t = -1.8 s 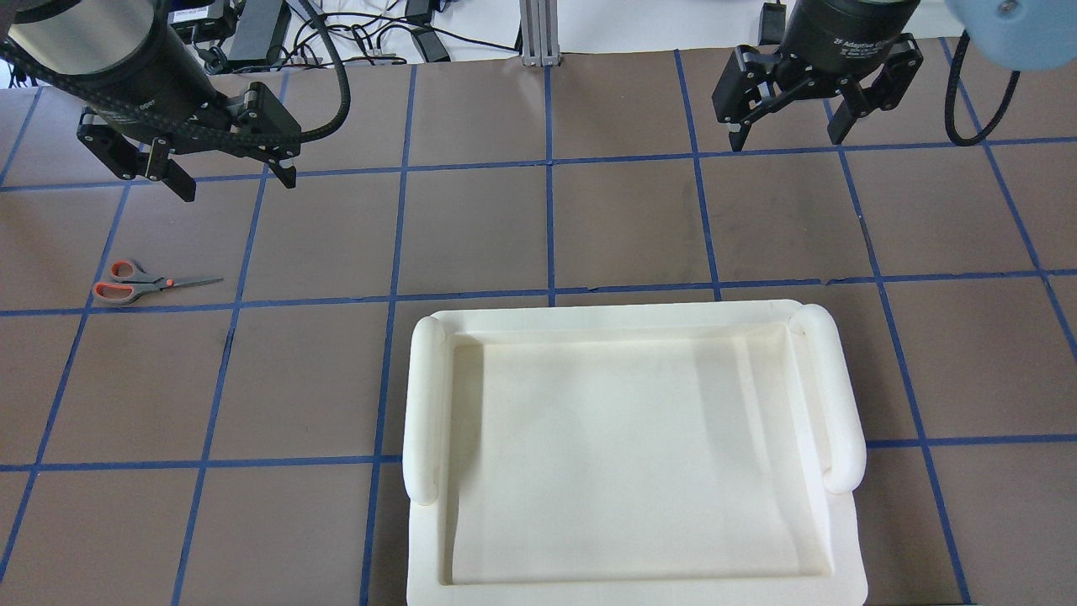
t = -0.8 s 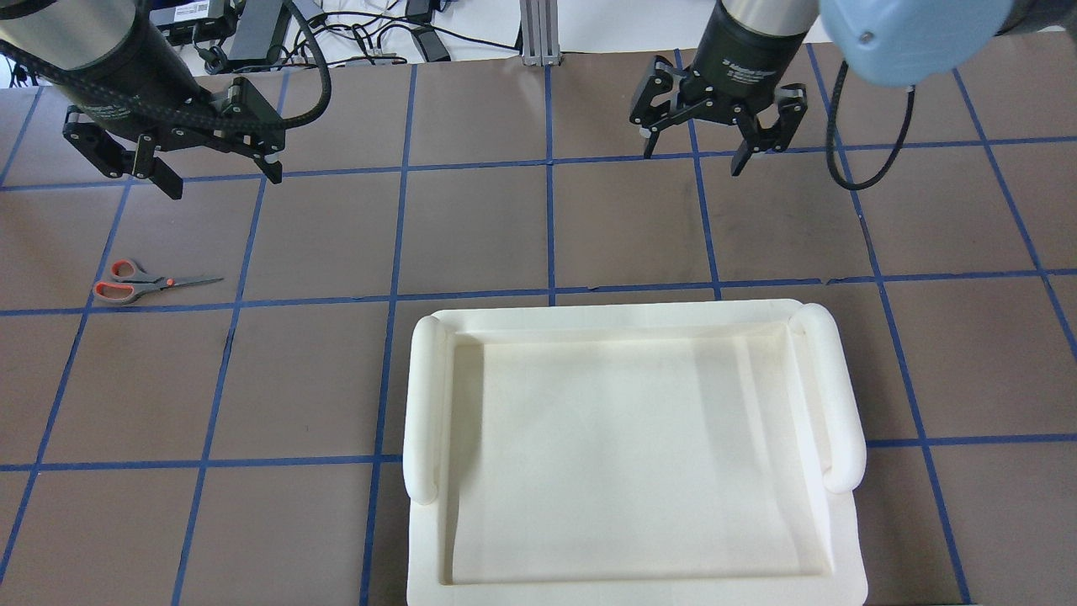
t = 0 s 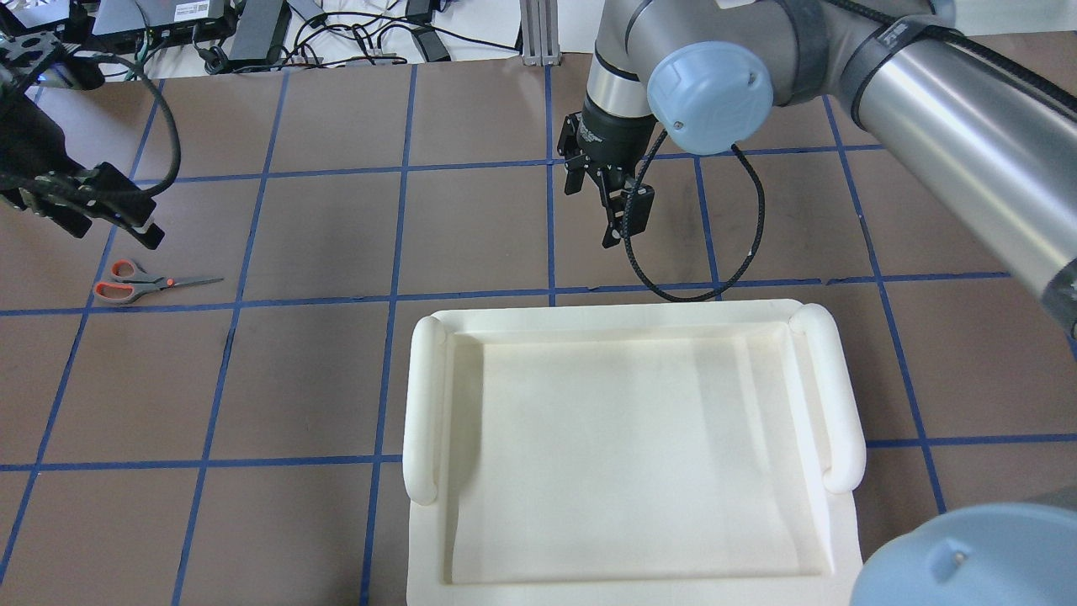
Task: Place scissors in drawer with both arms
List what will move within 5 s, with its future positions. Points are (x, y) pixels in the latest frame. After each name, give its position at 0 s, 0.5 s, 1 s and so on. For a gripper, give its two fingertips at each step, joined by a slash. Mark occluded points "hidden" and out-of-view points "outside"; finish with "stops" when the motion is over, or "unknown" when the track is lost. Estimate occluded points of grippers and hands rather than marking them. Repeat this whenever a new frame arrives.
robot's left gripper: (90, 235)/(156, 245) (76, 257)/(119, 280) (72, 263)/(97, 296) (70, 260)/(72, 307) (84, 256)/(80, 304) (106, 257)/(96, 306) (138, 268)/(121, 315) (166, 256)/(146, 304) (165, 251)/(144, 300) (154, 259)/(135, 308) (155, 261)/(137, 309)
robot's right gripper: (575, 197)/(610, 245) (577, 233)/(608, 279) (583, 236)/(604, 284) (585, 227)/(592, 276) (581, 253)/(592, 299) (584, 273)/(592, 316) (588, 287)/(590, 328) (592, 291)/(594, 332) (595, 296)/(597, 337) (596, 304)/(599, 344) (597, 305)/(600, 345)

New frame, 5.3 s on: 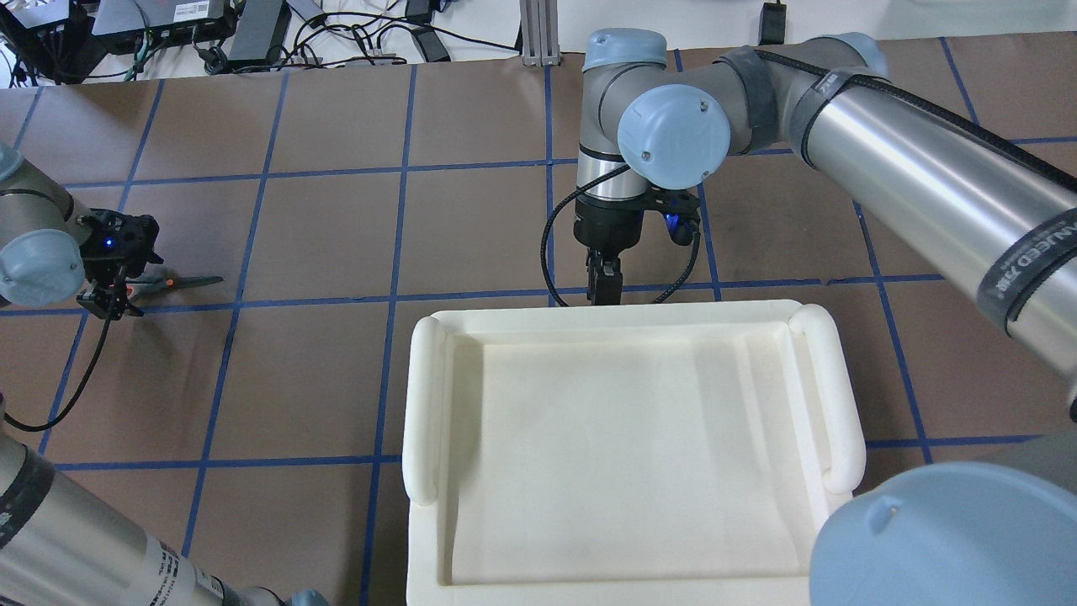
orange-handled scissors: (148, 283) (147, 286) (145, 289) (124, 271) (96, 244) (94, 208) (124, 182) (199, 182) (219, 185) stops
wooden drawer with white handle: hidden hidden (601, 375) (601, 368) (600, 357) (599, 344) (598, 336) (596, 328) (594, 320) (594, 313) (593, 305)
white plastic tray: (634, 454) (634, 454) (634, 454) (634, 454) (634, 454) (634, 454) (634, 454) (634, 454) (631, 431) stops
robot's left gripper: (160, 265)/(142, 313) (162, 268)/(145, 313) (158, 281)/(152, 299) (147, 271)/(140, 289) (107, 237)/(100, 256) (81, 197)/(72, 219) (127, 171)/(122, 195) (209, 176)/(208, 199) (232, 179)/(232, 203) stops
robot's right gripper: (597, 303)/(600, 343) (600, 289)/(604, 331) (599, 274)/(603, 318) (600, 258)/(605, 303) (609, 245)/(614, 290) (608, 234)/(613, 279) (604, 224)/(609, 270) (603, 214)/(609, 261) (602, 211)/(608, 257) (602, 203)/(608, 250) (601, 196)/(607, 243)

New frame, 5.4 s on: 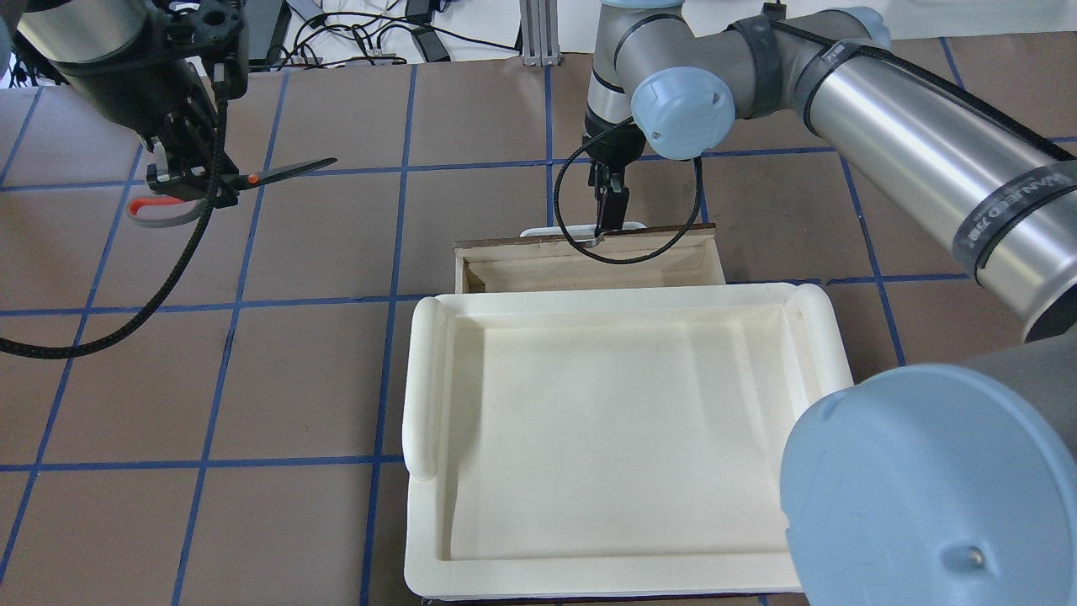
orange-handled scissors: (220, 187) (222, 187) (225, 188) (246, 195) (284, 201) (339, 207) (401, 226) (465, 240) (529, 248) (565, 270) (576, 285)
wooden drawer with white handle: (592, 298) (591, 288) (591, 281) (589, 275) stops
robot's left gripper: (232, 181)/(231, 204) (233, 181)/(232, 205) (235, 182)/(234, 205) (253, 189)/(252, 211) (290, 194)/(288, 216) (351, 200)/(350, 223) (409, 218)/(410, 240) (471, 235)/(476, 256) (535, 240)/(541, 261) (571, 262)/(575, 283) (579, 278)/(583, 299)
robot's right gripper: (598, 188)/(603, 235) (595, 177)/(600, 225) (596, 170)/(602, 219) (594, 162)/(600, 211) (599, 153)/(605, 202) (609, 136)/(614, 187) (658, 118)/(667, 171) (817, 112)/(856, 173) (869, 137)/(944, 201) (863, 150)/(967, 201) (858, 156)/(967, 183)

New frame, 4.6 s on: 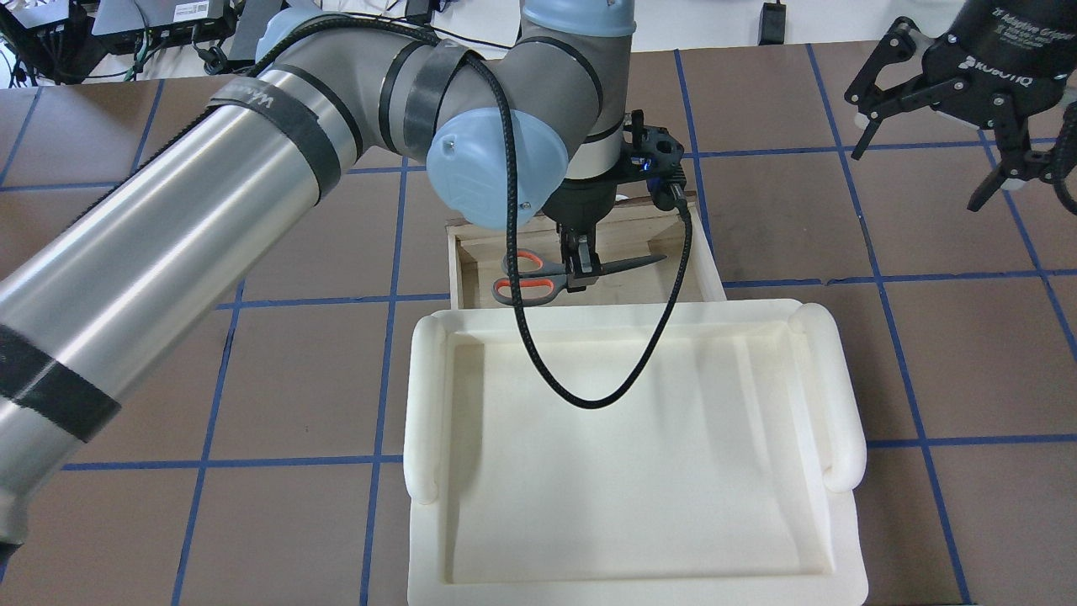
orange-handled scissors: (569, 276) (578, 287) (585, 294) (587, 298) stops
robot's left gripper: (572, 268)/(577, 288) (581, 280)/(585, 301) (590, 289)/(594, 310) (591, 291)/(595, 312) (588, 274)/(598, 324) (587, 262)/(599, 323) (550, 212)/(571, 273) (442, 140)/(490, 195) (312, 139)/(395, 166) (220, 149)/(313, 150) (197, 154)/(291, 152)
robot's right gripper: (862, 154)/(969, 201) (856, 155)/(965, 179) (843, 147)/(948, 153) (831, 161)/(935, 158) (828, 165)/(931, 163) (825, 160)/(927, 159) (802, 166)/(903, 166) (739, 174)/(835, 172) (726, 176)/(821, 173) (731, 177)/(824, 167) (728, 176)/(820, 163)

